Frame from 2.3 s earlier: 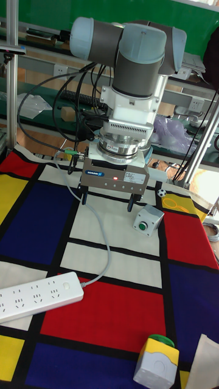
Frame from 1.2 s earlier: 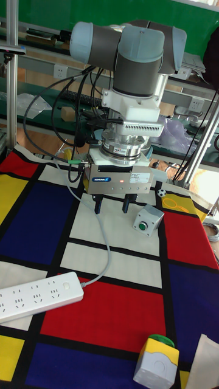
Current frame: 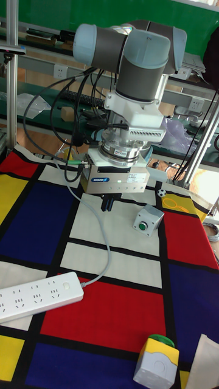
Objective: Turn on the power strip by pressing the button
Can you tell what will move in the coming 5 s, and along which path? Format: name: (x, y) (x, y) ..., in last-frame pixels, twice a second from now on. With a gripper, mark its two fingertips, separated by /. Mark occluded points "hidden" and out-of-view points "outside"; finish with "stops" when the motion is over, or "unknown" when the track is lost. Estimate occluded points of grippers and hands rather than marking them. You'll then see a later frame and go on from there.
robot gripper: (104, 211)/(109, 211) (104, 211)/(109, 211) (104, 211)/(109, 211) (104, 211)/(109, 211) (102, 215)/(107, 215) (91, 235)/(96, 235) (78, 257)/(90, 255) (67, 278)/(90, 273) (67, 284)/(97, 278) (67, 291)/(104, 283) (68, 289)/(104, 282)

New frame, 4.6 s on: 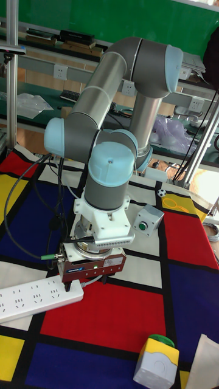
robot gripper: (67, 291)/(104, 283) (68, 289)/(104, 282) (68, 286)/(103, 280) (68, 286)/(103, 280) (68, 286)/(103, 280) stops

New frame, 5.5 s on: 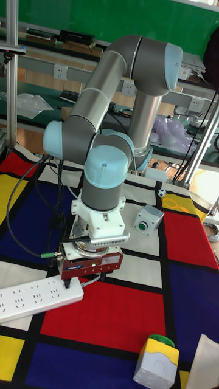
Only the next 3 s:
robot gripper: (67, 288)/(102, 281) (68, 288)/(103, 281) (68, 283)/(104, 276) (69, 276)/(106, 270) (69, 271)/(107, 265) (74, 261)/(111, 256) (78, 251)/(115, 246)

